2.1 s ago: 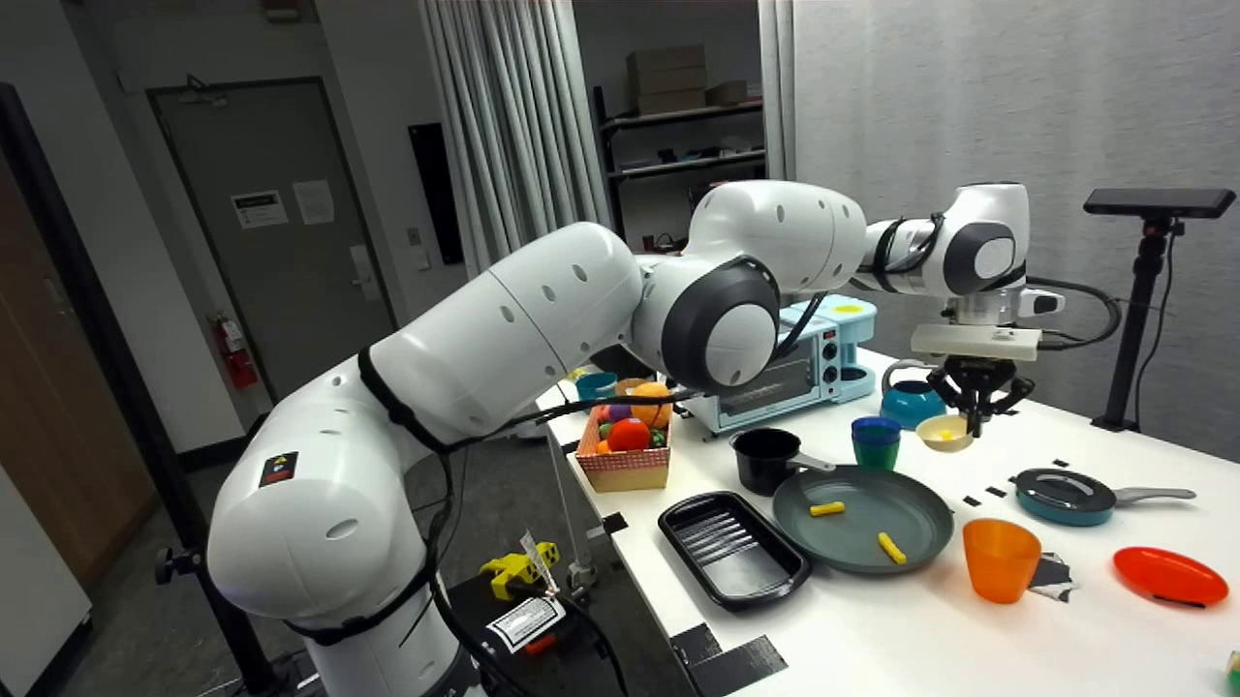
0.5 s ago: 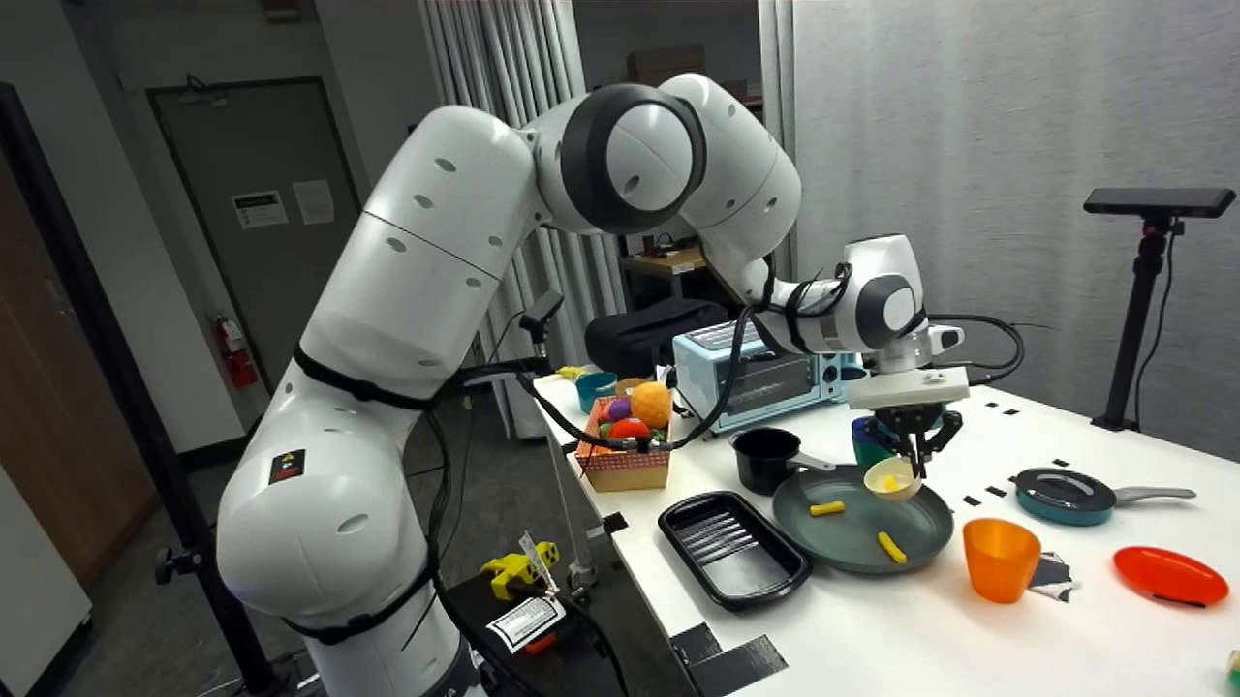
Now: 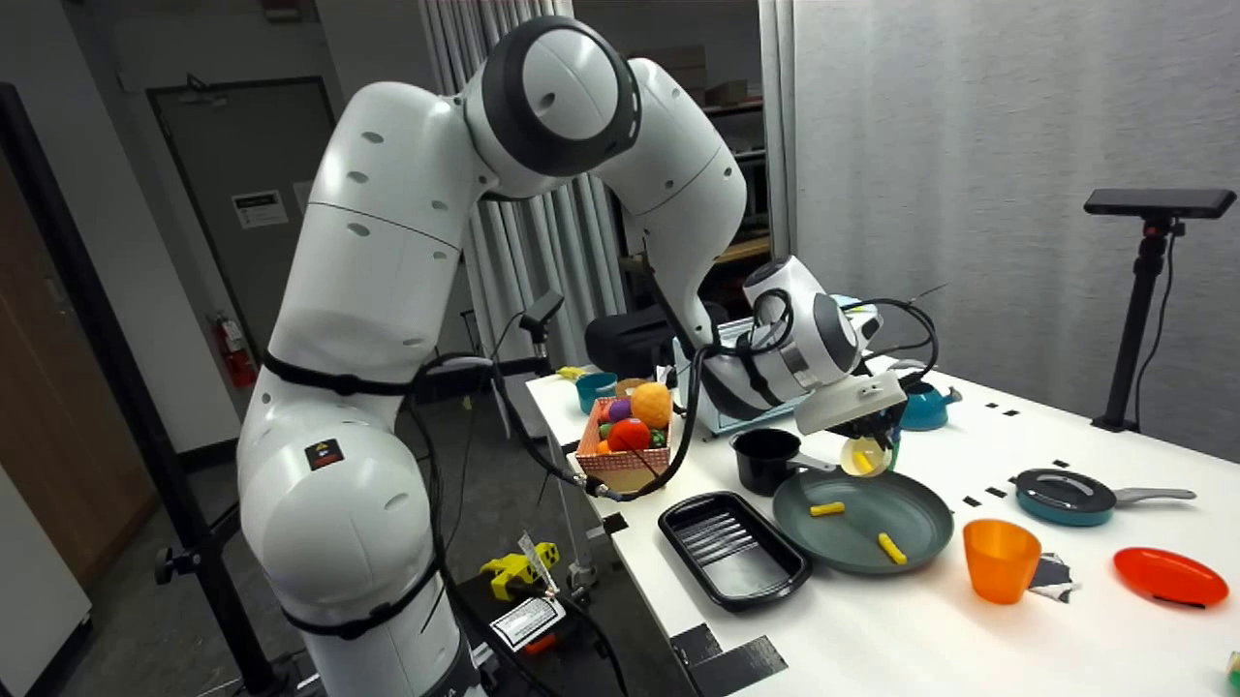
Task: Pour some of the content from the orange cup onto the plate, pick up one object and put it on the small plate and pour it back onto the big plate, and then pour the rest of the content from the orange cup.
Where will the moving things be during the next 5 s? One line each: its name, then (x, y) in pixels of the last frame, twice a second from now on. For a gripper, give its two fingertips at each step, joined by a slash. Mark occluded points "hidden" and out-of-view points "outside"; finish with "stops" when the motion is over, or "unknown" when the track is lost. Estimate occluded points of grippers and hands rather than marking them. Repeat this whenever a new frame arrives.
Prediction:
small cream bowl: (866, 457) (899, 391) (907, 310) (925, 342) (944, 374) (985, 370) (931, 408) (984, 423) (964, 431) (943, 449) (939, 465)
yellow toy fry: (862, 461) (893, 395) (897, 316) (913, 354) (928, 393) (944, 637) hidden hidden hidden hidden hidden
gripper: (888, 444)/(886, 444) (921, 377)/(919, 378) (926, 290)/(924, 291) (911, 333)/(910, 334) (954, 359)/(953, 360) (993, 355)/(991, 356) (931, 399)/(929, 400) (1008, 414)/(1006, 415) (997, 427)/(994, 426) (967, 459)/(965, 459) (970, 469)/(968, 468)

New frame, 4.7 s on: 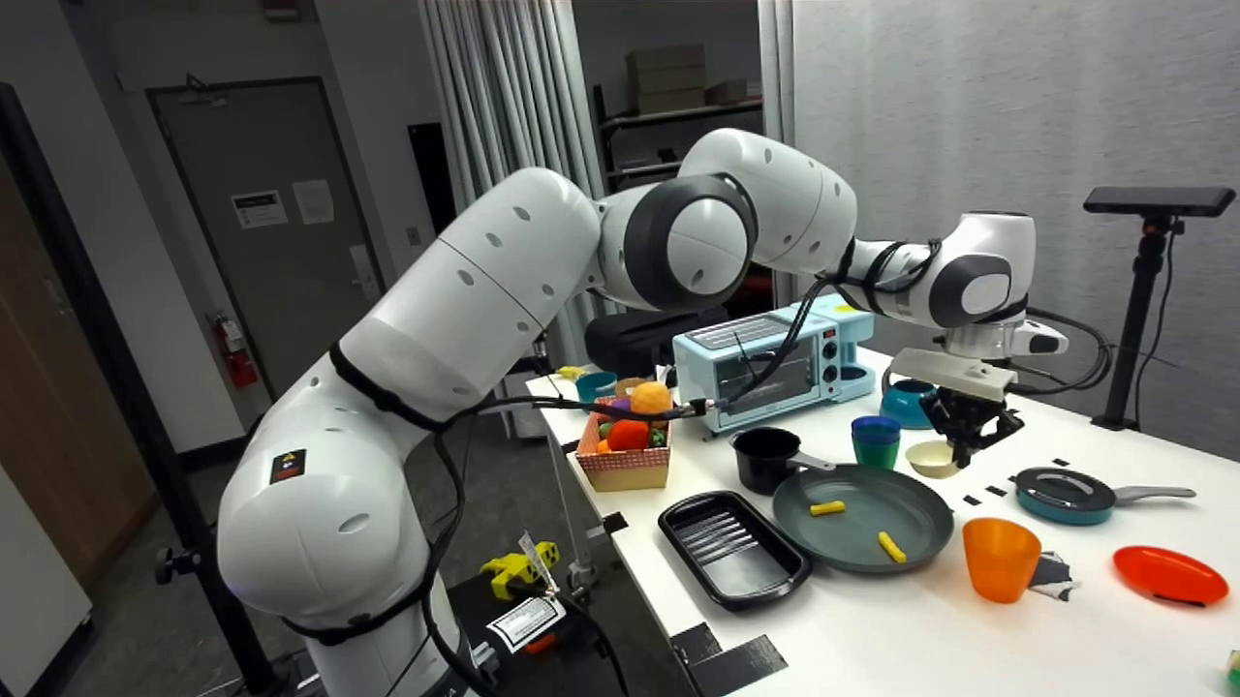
small cream bowl: (934, 459) (943, 470) (953, 482) (959, 490) stops
gripper: (961, 466)/(959, 465) (983, 470)/(981, 469) (998, 494)/(972, 484) (1031, 490)/(971, 469) (1059, 490)/(992, 469) (1066, 503)/(996, 480) (1064, 508)/(994, 485) (1063, 501)/(993, 479) (1085, 446)/(1009, 429) (1083, 451)/(1002, 433) (1064, 489)/(983, 467)

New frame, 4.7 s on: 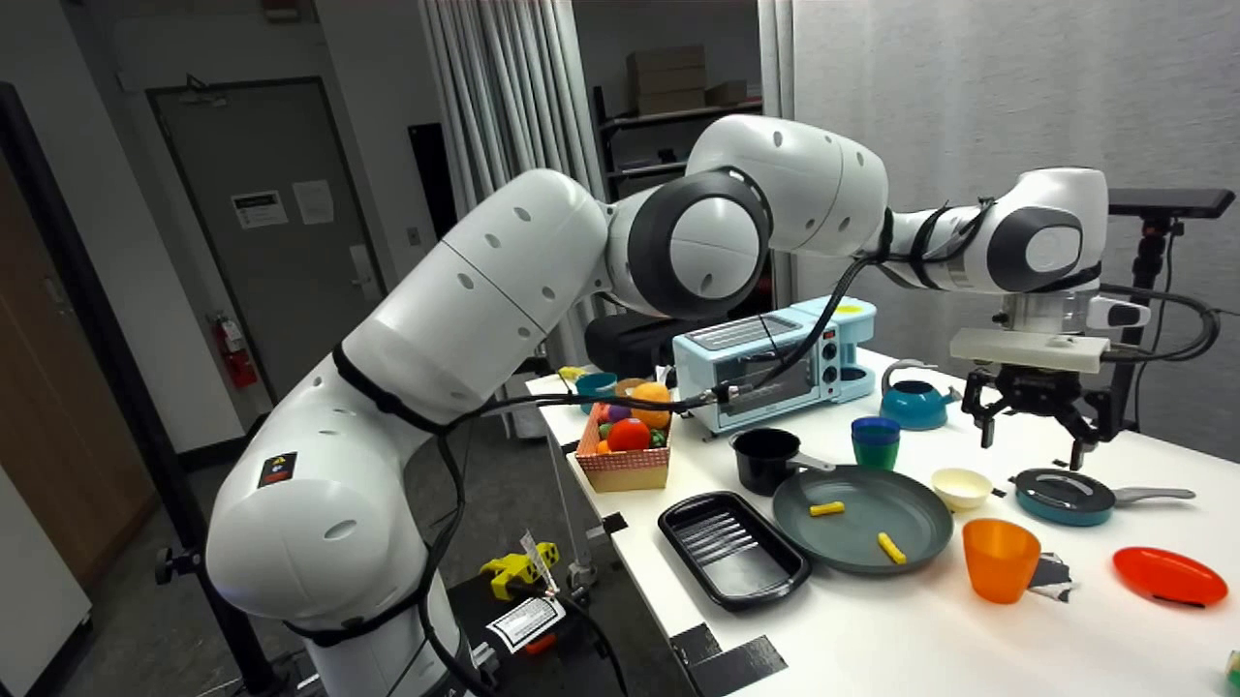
orange cup: (1000, 560) (997, 560) (994, 560) (992, 560) (991, 560) (991, 560) (982, 565) (953, 585) (928, 603) (915, 613) (903, 622)
gripper: (1071, 467)/(990, 447) (1055, 513)/(974, 489) (1024, 548)/(945, 521) (1015, 538)/(937, 512) (1026, 528)/(948, 503) (1045, 542)/(964, 515) (1045, 546)/(965, 519) (1039, 556)/(961, 528) (1043, 553)/(965, 526) (1028, 544)/(953, 518) (1014, 529)/(940, 506)

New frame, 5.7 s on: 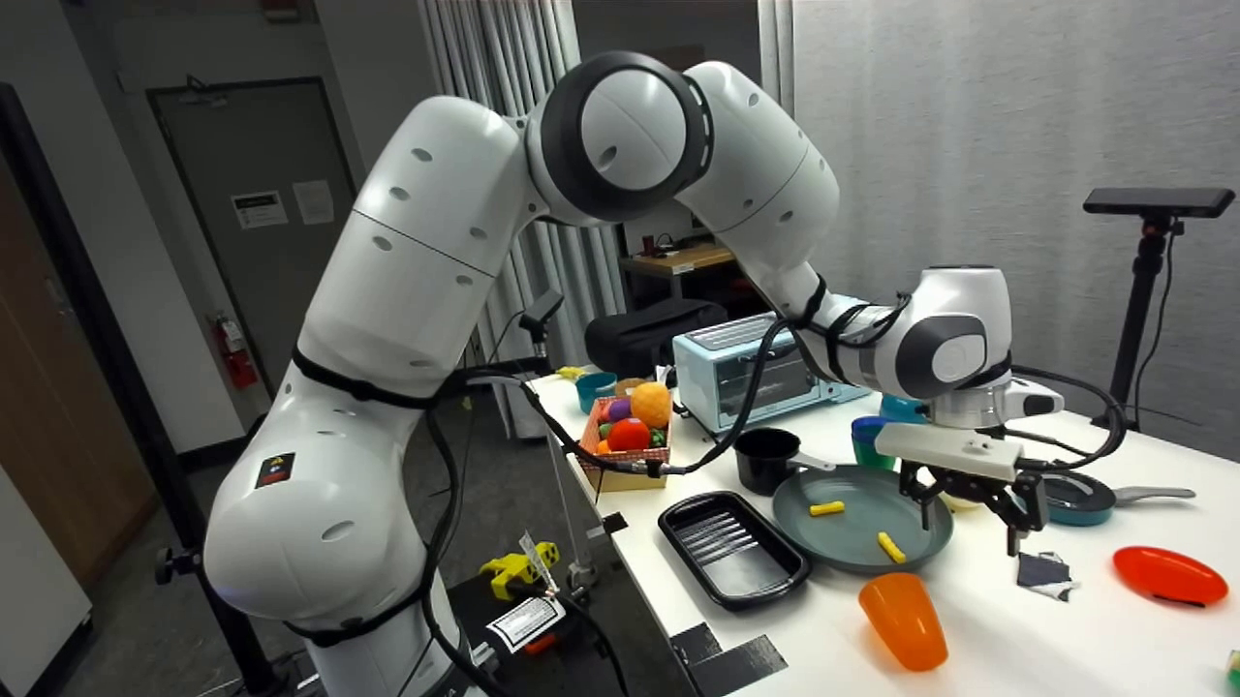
gripper: (1008, 552)/(931, 528) (1005, 553)/(928, 529) (989, 575)/(912, 552) (994, 585)/(914, 562) (986, 608)/(905, 583) (992, 622)/(924, 607) (965, 617)/(948, 613) (962, 608)/(960, 608) (965, 609)/(962, 608) (969, 629)/(923, 616) (954, 637)/(921, 626)

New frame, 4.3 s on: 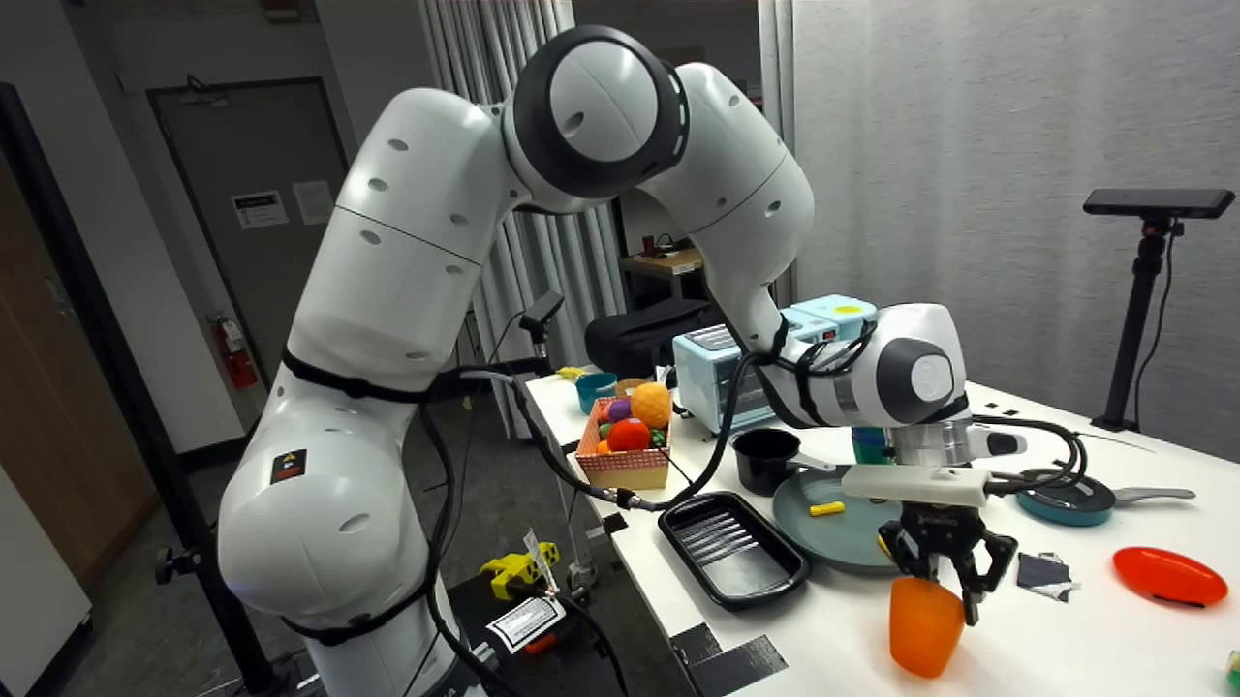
orange cup: (924, 625) (912, 625) (907, 622) (918, 602) (937, 533) (923, 483) (930, 458) (932, 440) (925, 418) (928, 396) (908, 355)
gripper: (970, 620)/(940, 613) (964, 637)/(912, 621) (945, 632)/(934, 629) (955, 619)/(945, 616) (983, 535)/(973, 533) (955, 473)/(946, 474) (956, 442)/(949, 446) (952, 417)/(946, 423) (928, 388)/(925, 395) (923, 364)/(922, 371) (885, 323)/(887, 330)

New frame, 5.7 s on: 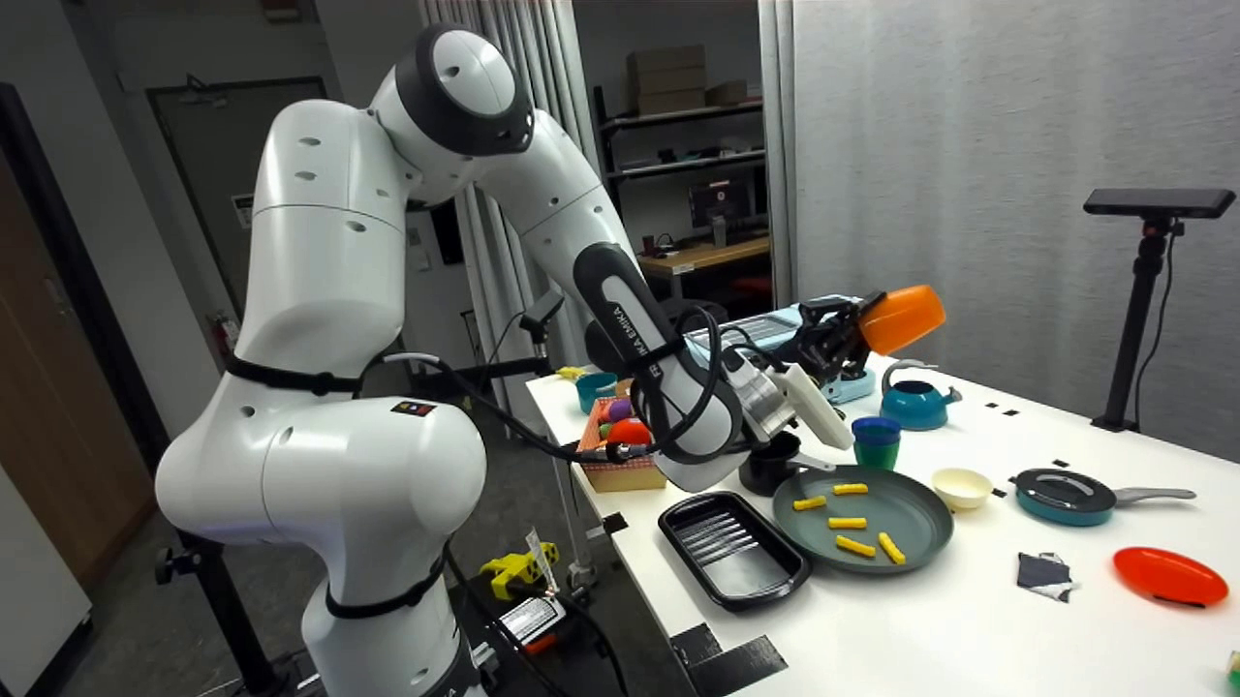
orange cup: (901, 319) (946, 324) (1009, 333) (985, 366) (972, 429) (943, 485) (944, 492) (974, 482) (984, 492) (983, 508) (981, 520)
gripper: (878, 292)/(882, 298) (931, 291)/(932, 297) (1011, 298)/(1007, 305) (1009, 338)/(1001, 343) (994, 401)/(985, 403) (975, 505)/(966, 503) (964, 483)/(954, 480) (1013, 480)/(1003, 477) (1031, 491)/(1022, 488) (1023, 510)/(1014, 506) (1014, 521)/(1000, 515)

